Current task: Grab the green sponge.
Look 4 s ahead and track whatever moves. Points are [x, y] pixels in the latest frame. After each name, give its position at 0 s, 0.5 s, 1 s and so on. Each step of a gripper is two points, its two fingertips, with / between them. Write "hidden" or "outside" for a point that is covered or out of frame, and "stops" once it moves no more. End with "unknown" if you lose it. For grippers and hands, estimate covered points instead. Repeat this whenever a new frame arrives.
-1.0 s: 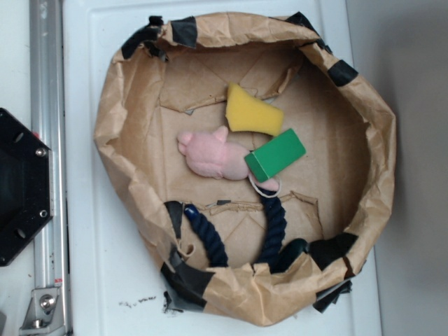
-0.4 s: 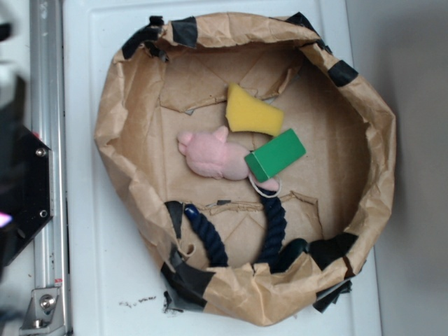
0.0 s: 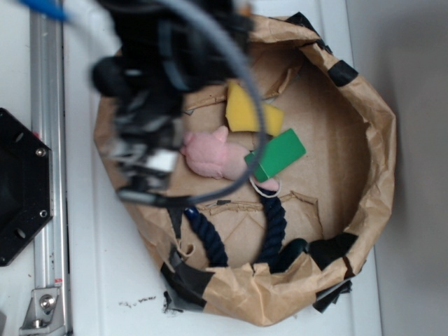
yellow sponge: [252, 113] hidden hidden hidden hidden [254, 115] [255, 113] [257, 112] [269, 125]
pink plush toy: [221, 158] [221, 158] [221, 158] [221, 158] [221, 160] [220, 161] [217, 167] [214, 172] [212, 176]
black robot gripper: [160, 133]/[183, 60] [228, 146]/[256, 87] [237, 138]/[262, 87] [242, 135]/[264, 92] [244, 133]/[262, 98] [247, 124]/[257, 103] [249, 123]/[260, 101] [251, 121]/[262, 100] [262, 134]/[275, 113]

